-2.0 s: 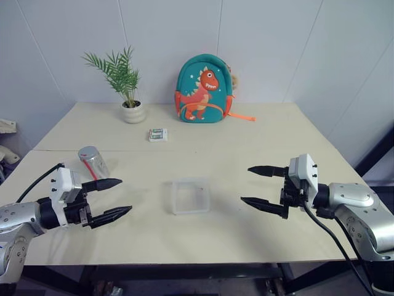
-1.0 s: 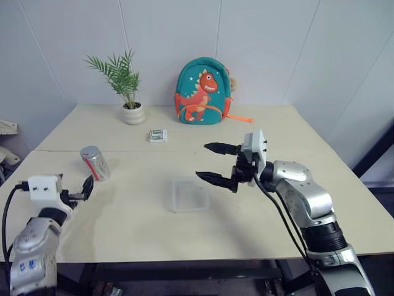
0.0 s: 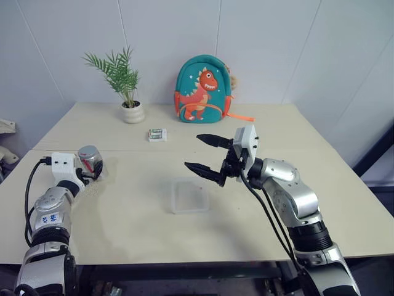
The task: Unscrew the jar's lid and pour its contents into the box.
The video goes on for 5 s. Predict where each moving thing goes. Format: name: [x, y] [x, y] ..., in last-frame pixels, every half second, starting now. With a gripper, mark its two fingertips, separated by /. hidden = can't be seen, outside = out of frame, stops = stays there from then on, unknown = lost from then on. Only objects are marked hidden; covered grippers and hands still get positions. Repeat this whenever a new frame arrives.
silver jar with red stripe: [93, 163] [94, 162] [133, 166] [169, 178] [174, 179] [176, 179] [181, 179] [187, 189] [187, 193] [180, 191] [185, 190]
round silver lid with red mark: [88, 152] [89, 151] [130, 155] [168, 165] [173, 165] [175, 165] [179, 166] [184, 175] [184, 179] [178, 177] [183, 176]
left gripper: [76, 157]/[102, 160] [80, 156]/[100, 160] [125, 160]/[139, 167] [167, 169]/[174, 183] [172, 169]/[178, 184] [174, 170]/[180, 183] [179, 169]/[185, 183] [184, 179]/[190, 194] [184, 182]/[190, 198] [179, 181]/[184, 196] [183, 181]/[189, 196]
right gripper: [196, 136]/[184, 163] [196, 136]/[185, 163] [188, 142]/[173, 166] [178, 150]/[159, 171] [177, 155]/[160, 176] [174, 157]/[161, 171] [174, 156]/[168, 175] [175, 165]/[174, 186] [177, 162]/[177, 188] [178, 149]/[175, 177] [172, 155]/[169, 182]

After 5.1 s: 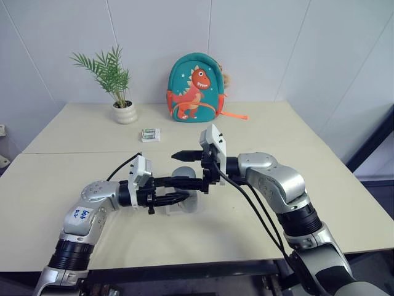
round silver lid with red mark: [183, 176] [183, 175] [183, 178] [184, 174] [184, 171] [184, 168] [185, 169] stops
left gripper: [183, 181]/[190, 195] [183, 180]/[189, 194] [183, 182]/[188, 197] [184, 178]/[190, 193] [184, 176]/[190, 191] [184, 173]/[190, 187] [185, 174]/[191, 189] stops
right gripper: [171, 157]/[167, 183] [181, 155]/[175, 181] [214, 146]/[207, 165] [178, 156]/[172, 183] [178, 155]/[172, 181] [187, 150]/[180, 173] [181, 153]/[175, 178] [175, 156]/[169, 183] [189, 153]/[183, 179] [214, 147]/[207, 170] [202, 151]/[198, 175]

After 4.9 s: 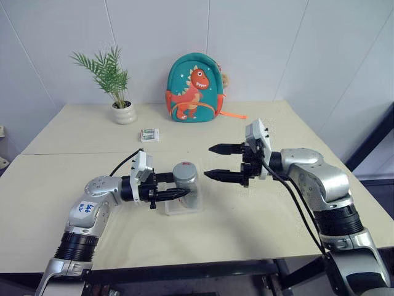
round silver lid with red mark: [185, 171] [185, 171] [185, 171] [186, 171] [186, 171] [185, 171] [185, 173] [185, 173] [182, 154] [233, 157] [259, 182]
left gripper: [185, 176]/[191, 191] [186, 176]/[191, 191] [186, 176]/[192, 191] [186, 176]/[192, 191] [187, 176]/[192, 191] [186, 176]/[191, 191] [186, 178]/[191, 192] [186, 178]/[191, 192] [186, 178]/[191, 192] [182, 176]/[186, 190] [179, 174]/[184, 188]
right gripper: [208, 149]/[203, 173] [180, 156]/[175, 182] [183, 156]/[178, 180] [196, 153]/[191, 176] [206, 151]/[202, 173] [191, 154]/[189, 179] [179, 162]/[176, 187] [179, 163]/[175, 180] [175, 145]/[172, 158] [230, 149]/[222, 160] [261, 174]/[249, 181]

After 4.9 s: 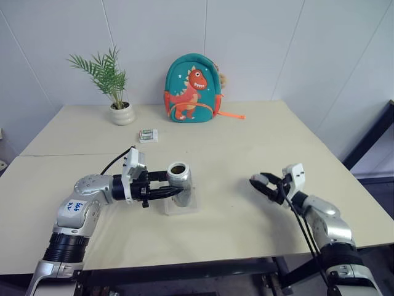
silver jar with red stripe: [180, 184] [180, 178] [163, 171] [149, 159] [152, 157] [161, 156] [174, 157] [175, 160] [166, 166] [157, 172] [140, 161]
round silver lid with red mark: [259, 181] [260, 189] [260, 190] [263, 190] [264, 190] hidden hidden hidden hidden [256, 187] [256, 187]
left gripper: [179, 175]/[183, 189] [179, 169]/[184, 183] [161, 163]/[168, 176] [147, 150]/[155, 161] [147, 148]/[158, 162] [157, 151]/[168, 160] [175, 161]/[181, 160] [177, 165]/[182, 162] [165, 164]/[173, 167] [153, 164]/[164, 172] [135, 152]/[150, 164]
right gripper: [260, 173]/[249, 180] [267, 176]/[250, 186] [248, 157]/[238, 181] [237, 163]/[230, 192] [237, 165]/[229, 190] [234, 163]/[225, 186] [231, 160]/[220, 181] [229, 159]/[218, 179] [229, 158]/[217, 179] [228, 157]/[217, 179] [229, 159]/[220, 181]

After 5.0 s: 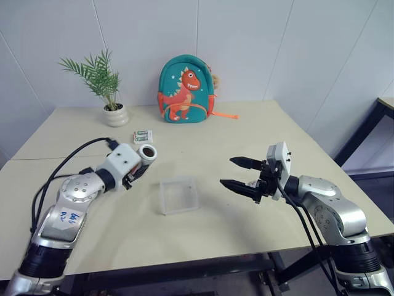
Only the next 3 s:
silver jar with red stripe: [140, 161] [175, 131] [166, 130] [136, 141] [102, 159] [96, 162] [96, 162]
left gripper: [135, 152]/[150, 164] [177, 143]/[183, 136] [168, 139]/[174, 132] [129, 139]/[144, 142] [90, 154]/[108, 157] [80, 161]/[101, 160] [65, 166]/[95, 168]
right gripper: [229, 159]/[220, 181] [226, 158]/[215, 178] [223, 154]/[213, 173] [223, 156]/[213, 175] [217, 153]/[208, 174] [214, 156]/[207, 180] [214, 159]/[208, 184]

